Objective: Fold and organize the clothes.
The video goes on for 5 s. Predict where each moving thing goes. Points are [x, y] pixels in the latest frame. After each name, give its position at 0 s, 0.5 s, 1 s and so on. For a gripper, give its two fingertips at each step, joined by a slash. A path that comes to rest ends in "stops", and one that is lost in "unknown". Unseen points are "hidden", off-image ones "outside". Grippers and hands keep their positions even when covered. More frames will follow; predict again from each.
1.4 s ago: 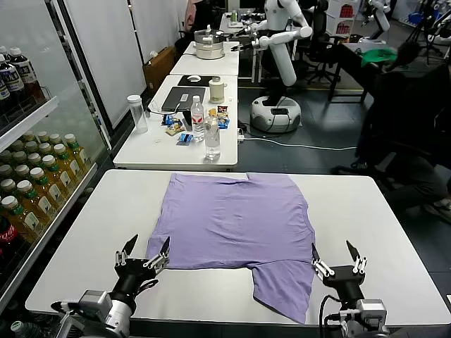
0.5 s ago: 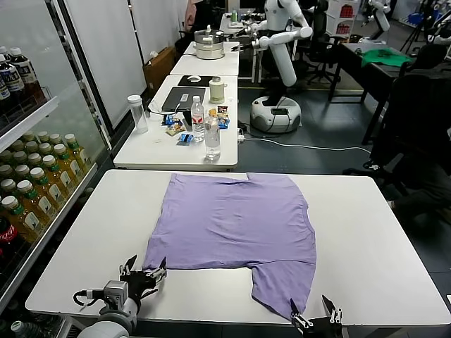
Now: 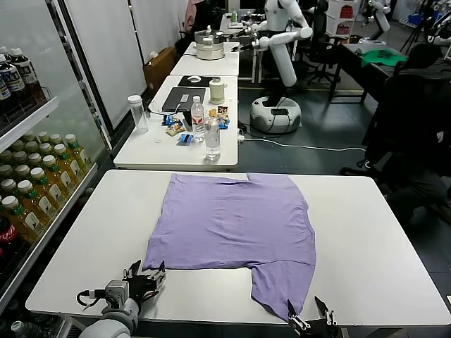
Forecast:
purple T-shirt: [240, 230] [239, 225] [239, 220] [238, 215] [237, 213] [236, 211] [236, 210] [236, 210] [236, 211] [240, 222] [247, 239]
robot's left gripper: [141, 264]/[162, 265] [153, 261]/[158, 261] [155, 238]/[157, 238] [157, 225]/[159, 225] [162, 219]/[164, 219] [155, 218]/[171, 219] [149, 224]/[175, 224] [157, 227]/[170, 227] [162, 229]/[164, 229] [163, 235]/[165, 235] [162, 262]/[164, 262]
robot's right gripper: [312, 307]/[294, 310] [308, 292]/[305, 292] [317, 252]/[315, 253] [310, 220]/[308, 221] [303, 215]/[300, 216] [316, 216]/[297, 221] [331, 229]/[304, 234] [316, 238]/[302, 239] [310, 240]/[308, 240] [319, 249]/[317, 249] [335, 280]/[333, 280]

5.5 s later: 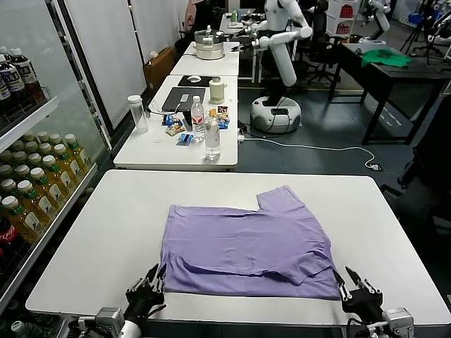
purple T-shirt: [249, 249] [249, 249] [249, 249] [249, 249] [249, 249] [250, 250] [251, 253] [253, 258] [253, 261] [253, 264] [252, 266]
robot's left gripper: [156, 266]/[165, 266] [147, 235]/[172, 235] [154, 207]/[178, 206] [162, 206]/[185, 206] [170, 211]/[185, 211] [177, 215]/[179, 215] [174, 209]/[175, 209] [175, 219]/[176, 219] [178, 235]/[180, 235] [180, 242]/[181, 242] [180, 250]/[181, 250]
robot's right gripper: [347, 257]/[329, 261] [332, 212]/[305, 216] [313, 188]/[289, 190] [307, 190]/[285, 191] [299, 196]/[287, 196] [293, 195]/[292, 195] [304, 186]/[302, 186] [317, 204]/[316, 204] [326, 224]/[324, 224] [329, 231]/[327, 231] [330, 244]/[328, 245]

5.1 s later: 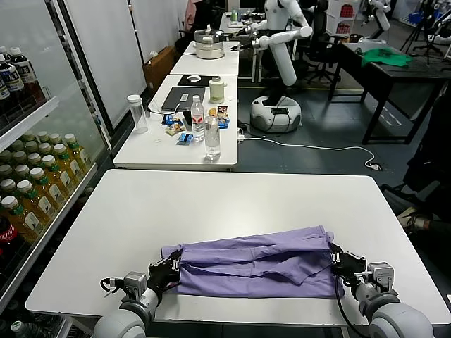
purple T-shirt: [252, 266] [252, 266] [252, 266] [242, 264] [210, 256] [198, 251] [216, 252] [220, 254] stops
robot's left gripper: [179, 251]/[181, 251] [169, 250]/[186, 252] [158, 258]/[185, 259] [163, 260]/[174, 260] [132, 242]/[135, 242] [132, 213]/[134, 212] [191, 215]/[193, 214] [227, 225]/[234, 224] [215, 225]/[236, 223] [179, 235]/[205, 235] [174, 242]/[192, 243]
robot's right gripper: [330, 246]/[327, 246] [340, 248]/[320, 251] [344, 250]/[314, 254] [343, 249]/[313, 253] [343, 245]/[313, 248] stops

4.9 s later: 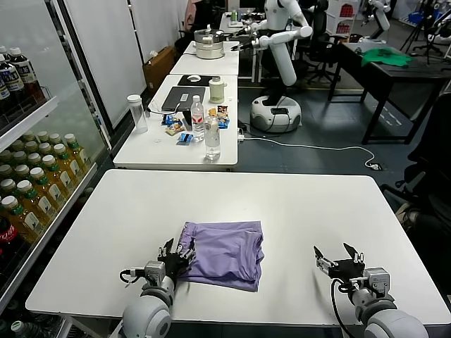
purple T-shirt: [221, 254] [221, 254] [192, 244] [129, 223] [144, 223] [166, 225] [189, 226] [202, 227] [207, 225] [220, 221] [235, 214]
robot's left gripper: [172, 241]/[193, 242] [185, 243]/[190, 242] [165, 230]/[167, 229] [100, 191]/[102, 190] [168, 205]/[170, 205] [226, 208]/[233, 210] [199, 195]/[223, 196] [130, 199]/[160, 197] [113, 206]/[144, 203] [111, 206]/[142, 203] [118, 208]/[149, 206]
robot's right gripper: [343, 246]/[314, 249] [345, 245]/[315, 249] [344, 244]/[315, 247] [340, 243]/[311, 246] [343, 241]/[313, 243] [344, 236]/[315, 239] [322, 226]/[294, 229] [271, 223]/[245, 226] [250, 225]/[229, 227] [245, 221]/[238, 222] [274, 200]/[270, 201]

